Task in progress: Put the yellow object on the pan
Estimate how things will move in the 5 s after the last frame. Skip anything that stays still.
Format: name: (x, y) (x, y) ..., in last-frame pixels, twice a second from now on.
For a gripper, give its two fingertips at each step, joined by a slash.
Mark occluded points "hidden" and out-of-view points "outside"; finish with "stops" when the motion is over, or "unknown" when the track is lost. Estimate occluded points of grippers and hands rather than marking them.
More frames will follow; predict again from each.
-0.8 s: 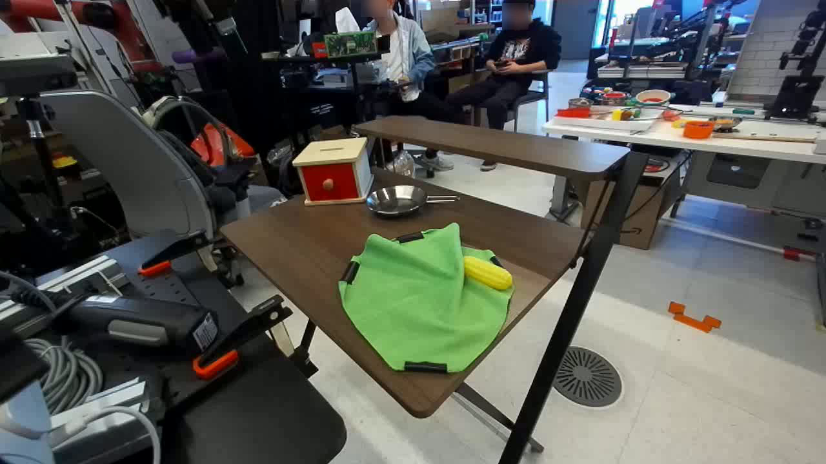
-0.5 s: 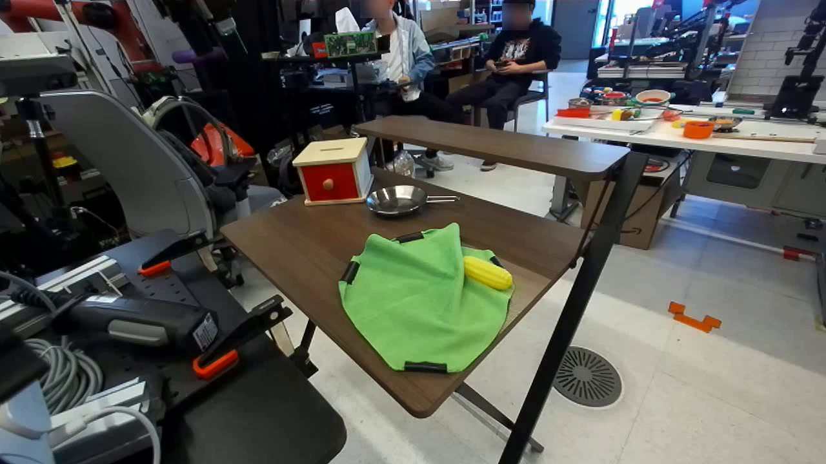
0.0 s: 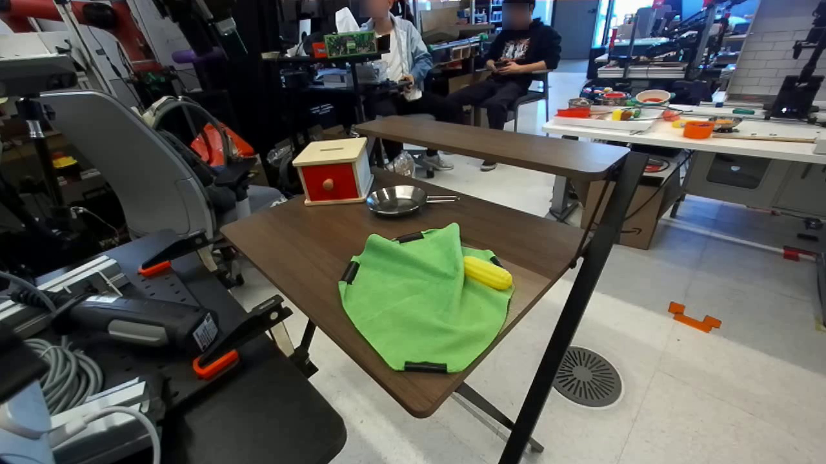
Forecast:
gripper: (239, 56)/(209, 53) (239, 56)/(209, 53) (240, 58)/(211, 54) (279, 77)/(257, 70) (333, 125)/(315, 111) (368, 189)/(360, 163) (388, 243)/(399, 209) (430, 263)/(447, 229) (453, 279)/(475, 246) (465, 280)/(488, 249) (472, 284)/(494, 256)

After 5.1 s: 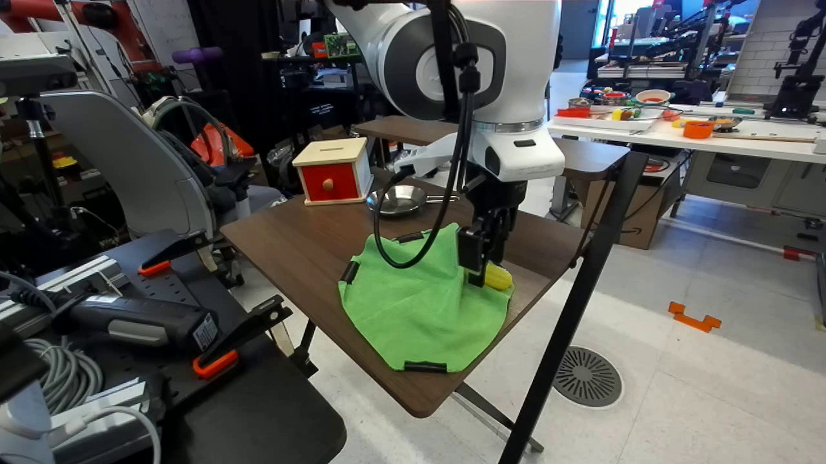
yellow toy corn: (487, 273) (486, 274) (489, 266) (461, 206) (433, 146) (408, 113) (390, 135) (378, 158) (381, 183) (390, 194) (394, 198)
gripper: (475, 285)/(493, 262) (482, 285)/(490, 275) (489, 273)/(495, 266) (494, 183)/(497, 175) (451, 116)/(452, 109) (409, 113)/(409, 107) (395, 138)/(394, 132) (383, 162)/(382, 156) (387, 187)/(386, 182) (397, 197)/(395, 191) (403, 201)/(400, 184)

